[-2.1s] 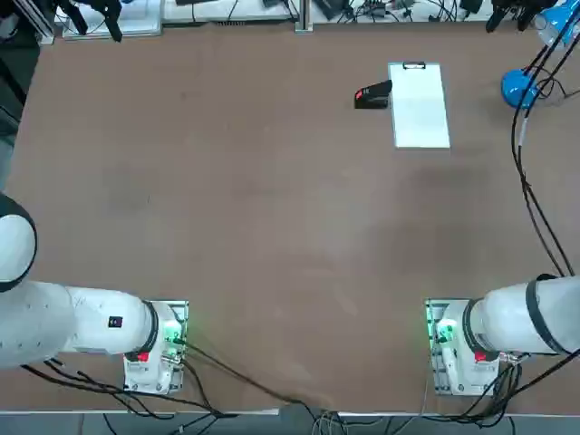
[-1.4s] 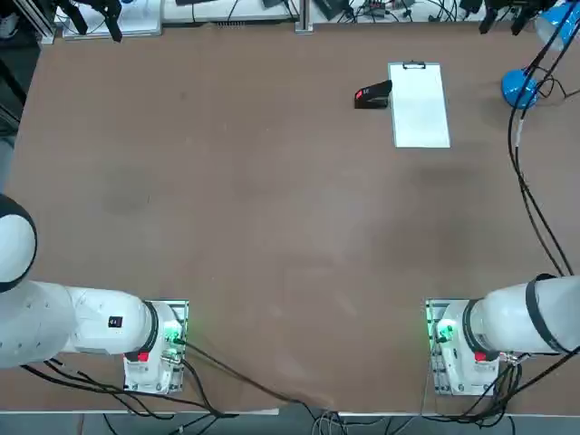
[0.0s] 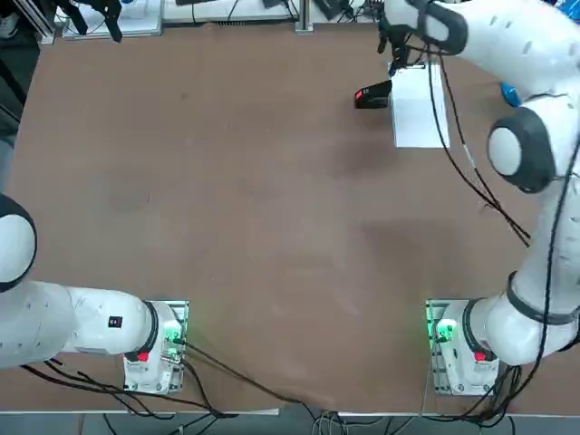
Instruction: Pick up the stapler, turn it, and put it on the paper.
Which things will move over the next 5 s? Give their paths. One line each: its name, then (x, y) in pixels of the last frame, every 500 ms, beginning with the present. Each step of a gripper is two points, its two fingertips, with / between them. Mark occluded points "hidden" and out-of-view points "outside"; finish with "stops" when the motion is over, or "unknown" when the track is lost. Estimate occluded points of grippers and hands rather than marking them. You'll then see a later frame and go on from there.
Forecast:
black stapler with red tip: (373, 95) (373, 95) (373, 95) (373, 95) (373, 95) (373, 95) (373, 93) (387, 74) (404, 61) (423, 69) (429, 82)
right gripper: (380, 53)/(391, 75) (380, 64)/(386, 89) (378, 71)/(384, 96) (376, 77)/(383, 100) (376, 82)/(383, 99) (378, 85)/(383, 97) (378, 85)/(382, 94) (389, 67)/(396, 73) (402, 54)/(412, 58) (419, 61)/(430, 63) (423, 75)/(435, 77)

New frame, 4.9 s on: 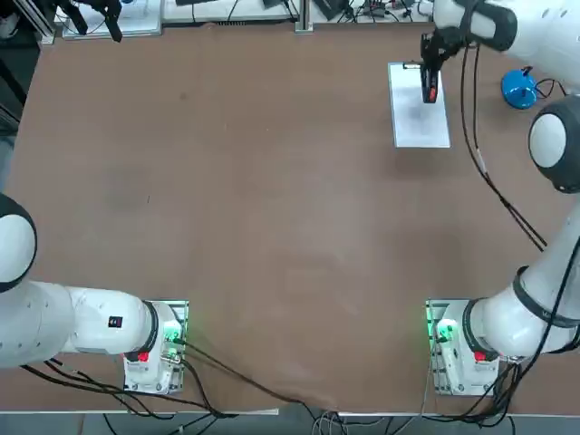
black stapler with red tip: (430, 78) (427, 96) (424, 102) stops
right gripper: (423, 71)/(436, 72) (420, 90)/(433, 92) (418, 96)/(431, 98) (418, 96)/(430, 98) (416, 93)/(430, 95) (415, 95)/(429, 97) (414, 97)/(428, 99) (411, 87)/(433, 91) (413, 73)/(436, 74) (439, 51)/(466, 53) (466, 30)/(496, 31)

